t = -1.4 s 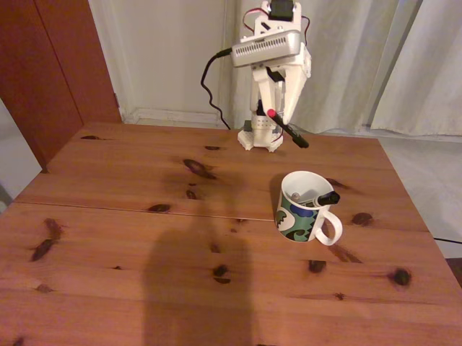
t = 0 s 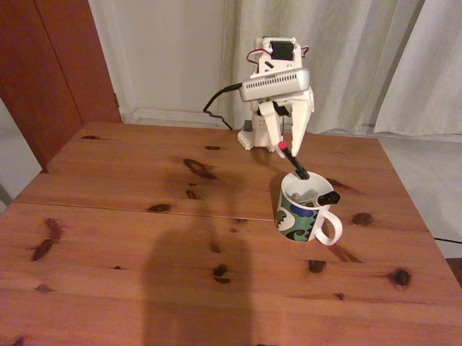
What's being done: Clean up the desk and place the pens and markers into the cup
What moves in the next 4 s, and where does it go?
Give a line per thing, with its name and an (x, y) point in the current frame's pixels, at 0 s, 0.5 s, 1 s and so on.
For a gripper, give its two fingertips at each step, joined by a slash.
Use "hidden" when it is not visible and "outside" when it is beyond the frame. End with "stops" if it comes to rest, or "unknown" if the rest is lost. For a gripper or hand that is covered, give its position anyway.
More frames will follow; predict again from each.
black pen with red end: (294, 161) (286, 173) (283, 182) (276, 181) stops
clear pen: (295, 204) (294, 202) (288, 195) (282, 193) stops
gripper: (293, 160)/(290, 160) (284, 171)/(281, 171) (278, 178)/(275, 178) (266, 178)/(260, 178) (261, 164)/(260, 164) (286, 131)/(286, 131) (282, 152)/(282, 152) (275, 161)/(275, 161) (273, 164)/(273, 164)

